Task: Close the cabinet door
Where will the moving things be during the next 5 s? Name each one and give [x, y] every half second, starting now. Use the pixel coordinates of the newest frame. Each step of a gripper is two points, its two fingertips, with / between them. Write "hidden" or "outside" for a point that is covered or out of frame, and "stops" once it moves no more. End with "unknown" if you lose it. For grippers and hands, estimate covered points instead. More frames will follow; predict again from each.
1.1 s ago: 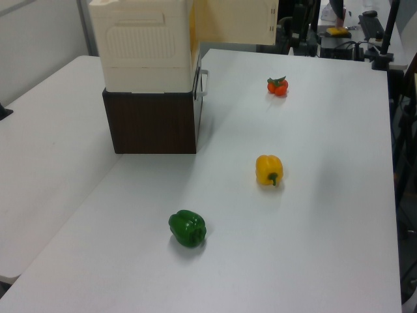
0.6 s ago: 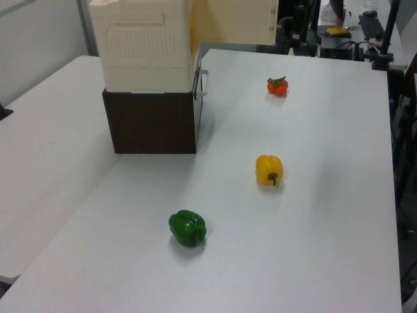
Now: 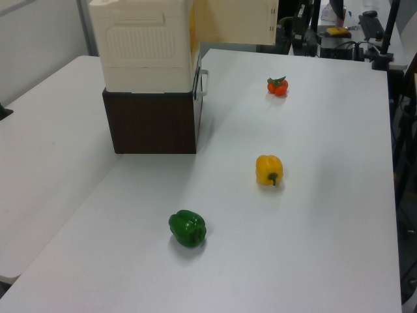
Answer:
cream cabinet door: [237, 18] [237, 18] [237, 18] [237, 18] [237, 18] [233, 23] [223, 28] [210, 32] [199, 33] [194, 33] [194, 33]
gripper: [297, 50]/[297, 50] [300, 42]/[300, 42] [316, 11]/[316, 11] outside [276, 1]/[276, 1] [260, 18]/[260, 18] [241, 34]/[240, 34] [215, 39]/[215, 39] [199, 38]/[199, 38] [194, 35]/[194, 36] [208, 37]/[208, 37]

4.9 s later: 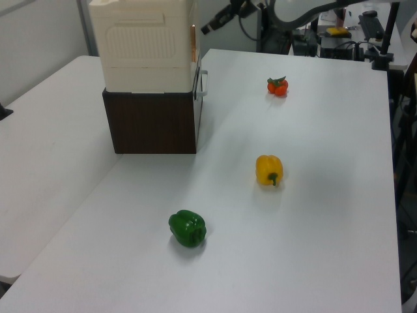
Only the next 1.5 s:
gripper: [203, 33]/[203, 33] [266, 45]/[262, 50] [328, 29]/[320, 32] [319, 33]/[309, 41]

